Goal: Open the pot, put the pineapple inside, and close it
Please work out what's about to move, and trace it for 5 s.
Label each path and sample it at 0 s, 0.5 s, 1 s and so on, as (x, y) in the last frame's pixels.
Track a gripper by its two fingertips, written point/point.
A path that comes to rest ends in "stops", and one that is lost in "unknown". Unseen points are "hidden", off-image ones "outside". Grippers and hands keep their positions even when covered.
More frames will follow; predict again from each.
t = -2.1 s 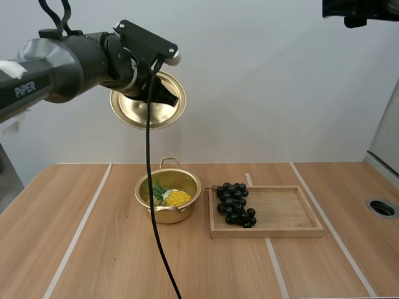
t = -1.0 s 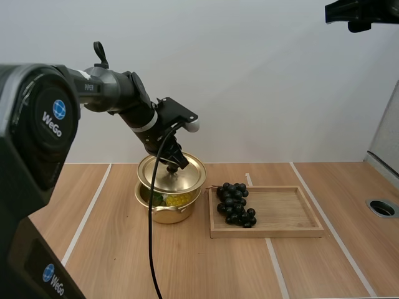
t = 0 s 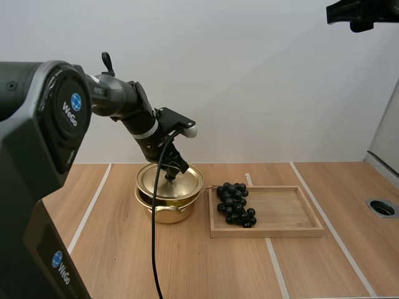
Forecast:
robot's left gripper: (170, 168)/(177, 173) (161, 172)/(168, 176) (164, 171)/(172, 175) (165, 177)/(172, 181) (163, 179)/(174, 185) (159, 123)/(180, 137) outside outside outside outside (52, 44)/(52, 44)
robot's right gripper: (365, 10)/outside (366, 10)/outside (366, 10)/outside (366, 10)/outside (365, 9)/outside (358, 11)/outside (323, 20)/(376, 5) (288, 41)/(323, 29) (299, 41)/(299, 41) (279, 44)/(279, 44) outside

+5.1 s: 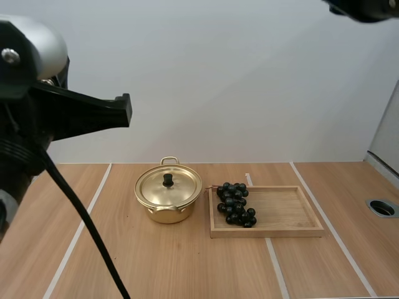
robot's left gripper: (53, 50)/(53, 50) (65, 76)/(65, 76) (103, 142)/(103, 142) (117, 174)/(117, 174) (119, 208)/(119, 208) (120, 210)/(120, 210) (120, 210)/(120, 210) (120, 210)/(120, 210) (121, 190)/(121, 190) (117, 212)/(117, 212) (117, 212)/(117, 212)
robot's right gripper: outside (302, 127)/(302, 127) (287, 176)/(287, 176) (284, 195)/(284, 195) (285, 212)/(285, 212) (286, 222)/(286, 222) (287, 213)/(287, 213) (286, 213)/(286, 213) (282, 217)/(282, 217) (281, 221)/(281, 221) (281, 221)/(281, 221)

